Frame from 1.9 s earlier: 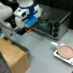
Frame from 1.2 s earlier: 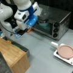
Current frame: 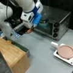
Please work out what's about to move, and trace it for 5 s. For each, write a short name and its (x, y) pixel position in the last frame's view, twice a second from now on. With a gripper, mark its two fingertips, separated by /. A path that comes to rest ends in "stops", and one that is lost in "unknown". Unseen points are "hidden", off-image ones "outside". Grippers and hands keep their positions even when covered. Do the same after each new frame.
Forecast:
glass oven door: (41, 26) (41, 26) (41, 26) (41, 26) (41, 26) (40, 26) (38, 27) (36, 30) (34, 33) (34, 36) (34, 38)
robot gripper: (34, 28)/(41, 18) (37, 23)/(43, 14) (38, 20)/(44, 11) (38, 20)/(44, 11) (39, 21)/(44, 13) (38, 23)/(44, 14) (36, 27)/(41, 18) (33, 33)/(37, 23) (32, 36)/(36, 26) (30, 41)/(34, 30) (27, 42)/(31, 31)

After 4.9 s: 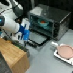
robot gripper: (27, 42)/(31, 31) (30, 40)/(33, 29) (32, 38)/(35, 27) (35, 35)/(35, 25) (37, 32)/(36, 23) (40, 31)/(37, 22) (42, 30)/(37, 22) (43, 30)/(38, 22) (44, 30)/(39, 22) (44, 29)/(40, 23) (43, 27)/(42, 25)

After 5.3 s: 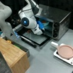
metal oven tray: (45, 24) (44, 25) (43, 26) (42, 27) (42, 27) (42, 27) (42, 27) stops
mint green bowl: (44, 22) (43, 22) (42, 23) (41, 24) (41, 24) (41, 24) (40, 24) stops
orange toy carrot: (44, 22) (43, 23) (42, 24) (40, 25) (40, 25) (40, 25) (40, 25) stops
robot gripper: (43, 26)/(42, 25) (41, 27)/(41, 27) (40, 28)/(39, 28) (38, 30)/(38, 29) (38, 30)/(38, 29) (38, 30)/(38, 29) (38, 30)/(38, 30) (38, 32)/(37, 29) (40, 34)/(35, 27) (40, 34)/(35, 25) (39, 32)/(35, 23)

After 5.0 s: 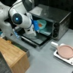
mint green bowl: (40, 25) (40, 25) (40, 25) (40, 25) (40, 25) (40, 25) (40, 25) (40, 25) (39, 25) (38, 24) (38, 24)
robot gripper: (39, 32)/(35, 23) (39, 32)/(37, 22) (39, 31)/(38, 22) (39, 32)/(38, 22) (39, 33)/(37, 23) (39, 33)/(37, 24) (39, 33)/(38, 25) (39, 30)/(38, 28) (38, 29)/(38, 29) (38, 29)/(37, 29) (37, 29)/(37, 29)

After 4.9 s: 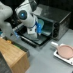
mint green bowl: (38, 24) (38, 25) (38, 25) (39, 27) (41, 30) (44, 36) (47, 41) (51, 48) (56, 59) (59, 64) (57, 66)
orange toy carrot: hidden hidden hidden hidden (40, 31) (43, 36) (47, 41) (52, 48) (58, 58) (60, 63) (59, 65)
robot gripper: (37, 29)/(37, 29) (37, 30)/(36, 29) (35, 29)/(35, 29) (35, 30)/(35, 29) (36, 33)/(36, 32) (38, 37)/(39, 37) (41, 42)/(41, 42) (44, 50)/(44, 49) (49, 60)/(49, 60) (51, 66)/(51, 65) (50, 68)/(50, 67)

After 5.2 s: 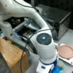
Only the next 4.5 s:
mint green bowl: (56, 67) (53, 68) (51, 70) stops
orange toy carrot: (58, 66) (57, 66) hidden hidden hidden (53, 69) stops
robot gripper: (49, 69)/(49, 68) (46, 71)/(47, 70) (44, 72)/(46, 70) (42, 72)/(47, 67) (41, 72)/(48, 65) (41, 72)/(49, 62) (43, 68)/(51, 57) (44, 61)/(52, 51) (42, 55)/(49, 45) (38, 51)/(46, 42)

